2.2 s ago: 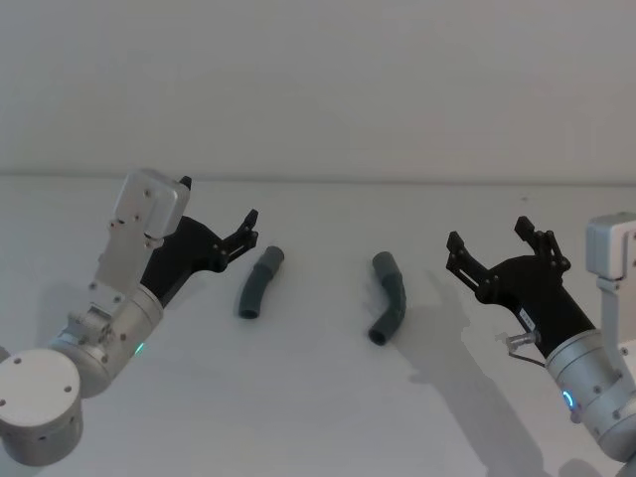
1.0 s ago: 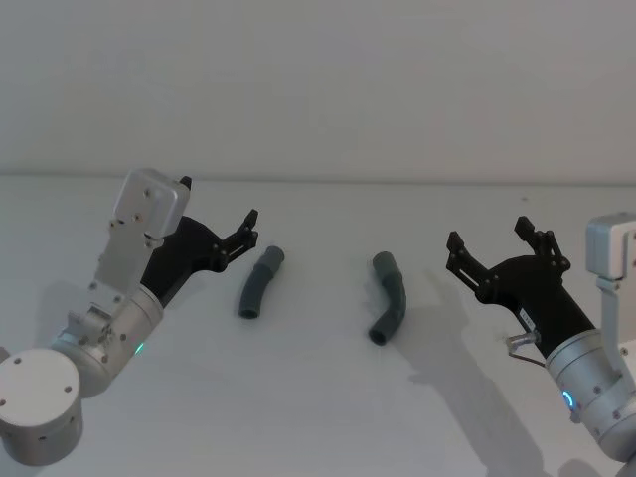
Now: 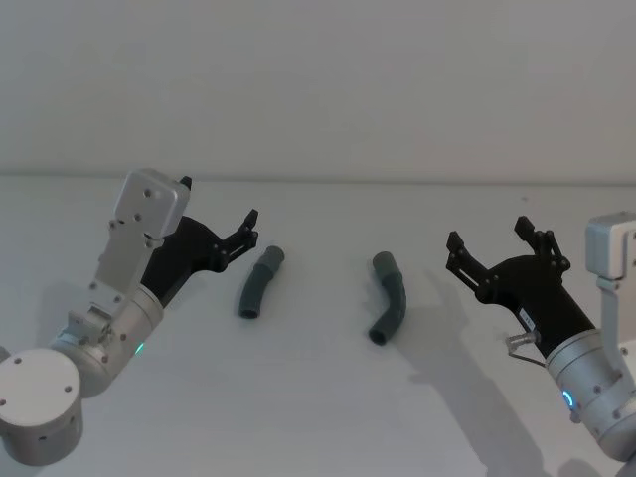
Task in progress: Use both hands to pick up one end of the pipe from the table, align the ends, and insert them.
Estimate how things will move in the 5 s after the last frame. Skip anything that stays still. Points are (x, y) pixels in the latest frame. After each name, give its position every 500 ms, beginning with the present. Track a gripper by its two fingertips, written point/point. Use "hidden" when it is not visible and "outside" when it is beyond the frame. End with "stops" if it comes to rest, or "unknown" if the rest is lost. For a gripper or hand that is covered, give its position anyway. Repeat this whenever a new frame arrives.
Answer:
robot's left gripper: (191, 181)/(253, 216) (192, 186)/(254, 219) (191, 212)/(251, 237) (212, 234)/(267, 260) (221, 245)/(272, 273) (221, 253)/(271, 281) (223, 256)/(273, 284) (220, 256)/(270, 285) (215, 258)/(265, 286) stops
robot's right gripper: (454, 234)/(520, 217) (441, 234)/(505, 217) (424, 240)/(484, 225) (415, 249)/(473, 236) (405, 258)/(462, 247) (392, 272)/(448, 259) (380, 285)/(436, 270) (368, 290)/(423, 273) (360, 292)/(414, 274) stops

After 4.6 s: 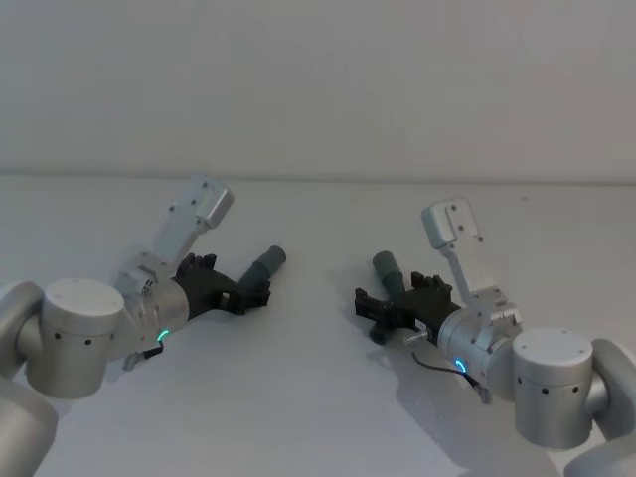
gray hose with white connector: (255, 276) (254, 276) (247, 271) (246, 269) (245, 268) (245, 268) (245, 268) (253, 260) (273, 238) (293, 217) (308, 204)
gray bent corrugated hose: (392, 297) (392, 297) (392, 297) (392, 297) (392, 297) (388, 299) (388, 298) (396, 287) (412, 263) (428, 243) (441, 235)
robot's left gripper: (215, 260)/(265, 288) (219, 262)/(263, 287) (230, 269)/(252, 281) (233, 271)/(249, 280) (233, 270)/(249, 280) (233, 271)/(249, 280) (233, 270)/(249, 280) (241, 261)/(256, 272) (261, 236)/(274, 251) (284, 211)/(293, 229) (304, 190)/(310, 211)
robot's right gripper: (359, 292)/(413, 274) (359, 291)/(412, 273) (359, 290)/(413, 272) (358, 290)/(413, 272) (360, 289)/(411, 273) (372, 285)/(399, 276) (381, 283)/(391, 280) (387, 272)/(397, 268) (399, 246)/(408, 240) (411, 229)/(419, 221) (425, 224)/(431, 214)

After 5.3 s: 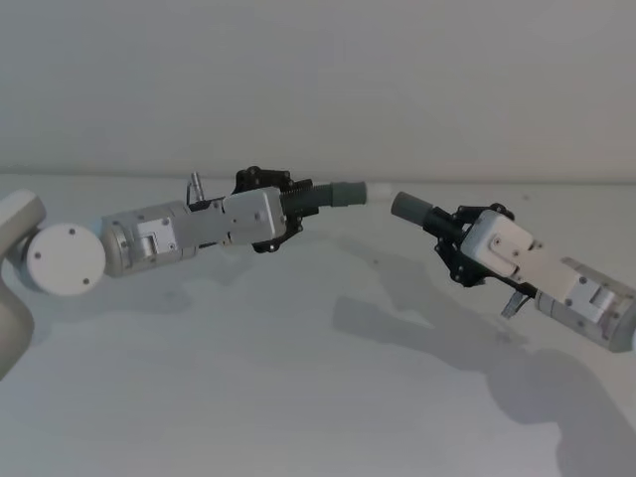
gray bent corrugated hose: (448, 232) (457, 230) (466, 229) (472, 228) (469, 226) (463, 223) (457, 220) (453, 216) stops
robot's right gripper: (428, 223)/(434, 212) (437, 207)/(443, 196) (450, 212)/(456, 202) (454, 221)/(459, 211) (450, 219)/(455, 208) (442, 220)/(448, 209) (437, 213)/(442, 202) (432, 211)/(438, 200) stops

